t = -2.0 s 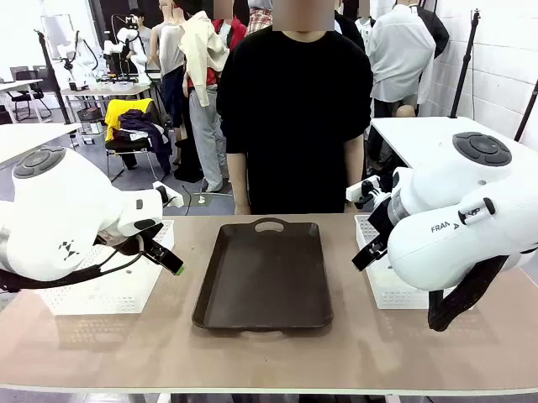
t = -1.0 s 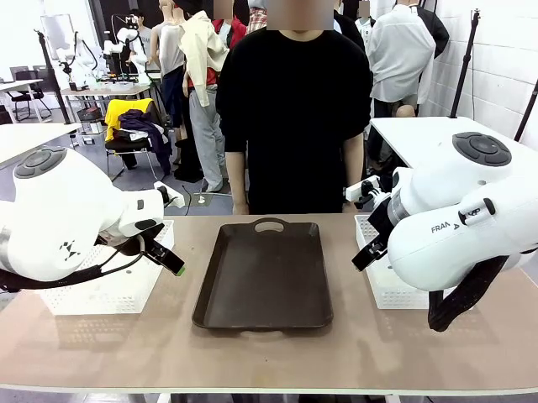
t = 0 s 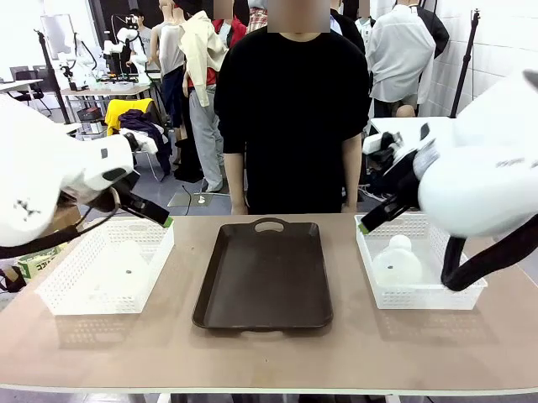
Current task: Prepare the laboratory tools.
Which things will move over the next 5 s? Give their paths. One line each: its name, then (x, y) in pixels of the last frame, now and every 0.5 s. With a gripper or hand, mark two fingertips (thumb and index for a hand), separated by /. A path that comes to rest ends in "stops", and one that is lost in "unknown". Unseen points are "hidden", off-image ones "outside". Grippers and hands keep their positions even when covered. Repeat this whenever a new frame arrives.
hand on the left: (246, 223)/(240, 235) (243, 223)/(237, 235) (235, 222)/(229, 234) (230, 224)/(224, 235) (228, 225)/(222, 236) (226, 226)/(220, 238) (225, 227)/(219, 239) stops
hand on the right: (341, 220)/(346, 232) (337, 219)/(342, 231) (330, 219)/(335, 230) (324, 219)/(330, 231) (324, 219)/(330, 231) (351, 201)/(360, 206) (369, 191)/(383, 199) (367, 192)/(385, 211) (363, 193)/(383, 210) (362, 191)/(381, 209) (359, 189)/(378, 206)
robot's left gripper: (169, 225)/(139, 212) (149, 204)/(123, 205) (122, 210)/(109, 225) (105, 215)/(102, 241) (103, 214)/(106, 244) stops
robot's right gripper: (390, 212)/(361, 229) (437, 203)/(411, 207) (448, 219)/(428, 213) (430, 225)/(428, 205) (421, 245)/(423, 220) (425, 242)/(425, 216) (425, 242)/(425, 216) (425, 242)/(425, 216) (426, 242)/(425, 216) (434, 198)/(418, 170) (421, 186)/(388, 165)

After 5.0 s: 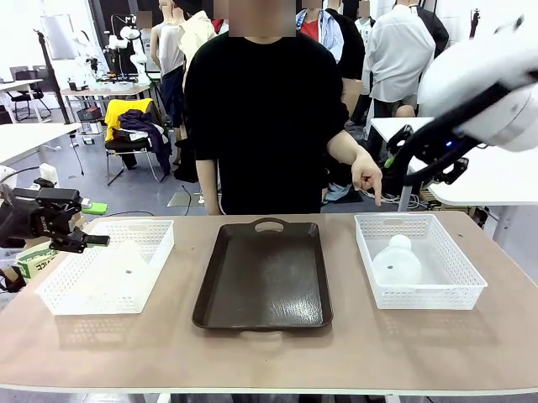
hand on the right: (359, 189)/(378, 206) (357, 189)/(377, 206) (358, 189)/(378, 205) (358, 188)/(377, 205) (357, 188)/(376, 204) (357, 188)/(375, 204) (349, 193)/(365, 206) (335, 201)/(347, 209) (320, 210)/(330, 212) (319, 218)/(325, 230) (320, 219)/(325, 231)
robot's right gripper: (421, 186)/(388, 165) (432, 202)/(396, 185) (435, 203)/(398, 186) (455, 200)/(415, 191) (435, 219)/(397, 211) (423, 245)/(389, 232) (416, 242)/(382, 230) (417, 246)/(383, 235) (414, 252)/(381, 241) (416, 254)/(383, 243) (412, 256)/(389, 248)

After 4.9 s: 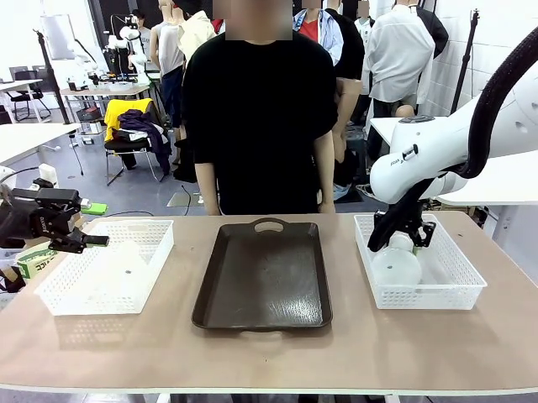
translucent conical flask: (397, 263) (394, 262) (395, 262) (395, 261) (395, 261) (395, 261) (394, 261) (398, 248) (409, 234) stops
hand on the left: (221, 231)/(215, 243) (224, 230)/(218, 242) (223, 230)/(217, 242) (223, 230)/(217, 242) (222, 230)/(216, 242) (221, 230)/(215, 242) (221, 230)/(215, 242) (222, 230)/(216, 242) (225, 222)/(218, 234) (237, 194)/(236, 205) (245, 184)/(244, 197)
robot's right gripper: (413, 255)/(387, 247) (411, 256)/(391, 250) (414, 255)/(394, 250) (413, 255)/(393, 249) (413, 255)/(393, 249) (413, 255)/(393, 249) (412, 255)/(392, 249) (414, 238)/(394, 231) (425, 222)/(404, 214) (423, 219)/(399, 213) (422, 219)/(399, 213)

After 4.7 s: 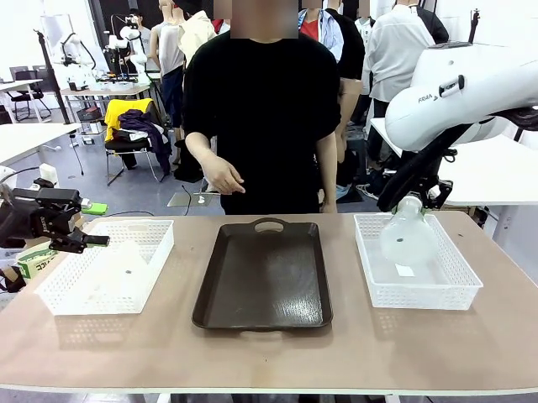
translucent conical flask: (408, 233) (407, 232) (406, 231) (390, 223) (340, 221) (292, 244) (276, 259) stops
hand on the left: (243, 181)/(245, 191) (247, 187)/(244, 200) (251, 193)/(244, 209) (255, 196)/(245, 214) (249, 198)/(235, 208) (233, 195)/(203, 187) (225, 192)/(187, 175) (226, 191)/(187, 175) (227, 198)/(192, 181) (225, 205)/(190, 182) (219, 193)/(204, 203)
robot's right gripper: (419, 219)/(396, 213) (423, 219)/(400, 213) (422, 219)/(399, 213) (401, 203)/(376, 199) (343, 194)/(319, 193) (283, 216)/(260, 217) (274, 236)/(253, 239) stops

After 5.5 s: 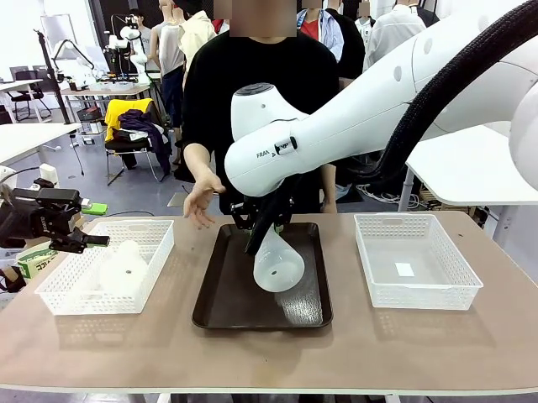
translucent conical flask: (277, 261) (277, 261) (277, 261) (278, 259) (280, 239) (280, 223) (275, 222) (270, 220) (264, 218) (259, 216) (254, 214)
hand on the left: (224, 190)/(213, 222) (223, 200)/(207, 231) (230, 208)/(200, 226) (235, 201)/(207, 226) (237, 205)/(219, 220) (240, 211)/(231, 218) (249, 221)/(242, 231) stops
hand on the right: (322, 219)/(328, 231) (322, 219)/(328, 231) (325, 219)/(331, 231) (328, 219)/(334, 231) (333, 218)/(339, 230) (338, 217)/(344, 229) (338, 216)/(344, 228) (340, 216)/(346, 228) (343, 216)/(349, 228) stops
robot's right gripper: (274, 236)/(253, 238) (274, 236)/(253, 238) (274, 236)/(253, 238) (274, 233)/(253, 235) (270, 201)/(250, 204) (253, 197)/(237, 201) (249, 195)/(235, 200) (244, 197)/(232, 200) (241, 195)/(236, 199) (236, 188)/(233, 195) (236, 182)/(232, 188)

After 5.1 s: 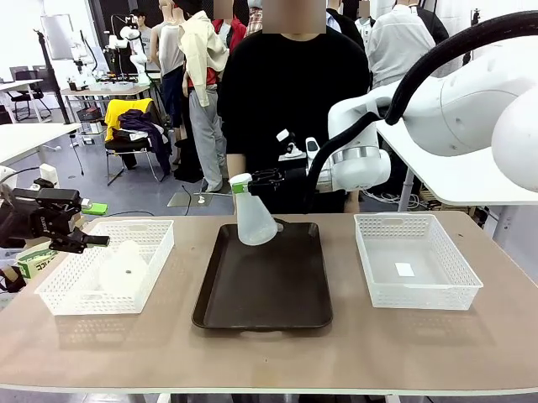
translucent conical flask: (253, 213) (256, 216) (255, 222) (254, 225) stops
robot's right gripper: (236, 183)/(232, 188) (240, 186)/(237, 191) (241, 195)/(237, 199) (243, 194)/(239, 199) (245, 194)/(241, 201) (244, 195)/(239, 202) (244, 196)/(240, 202) (247, 194)/(242, 201) (279, 179)/(273, 185) (331, 184)/(317, 190) (368, 174)/(350, 178)

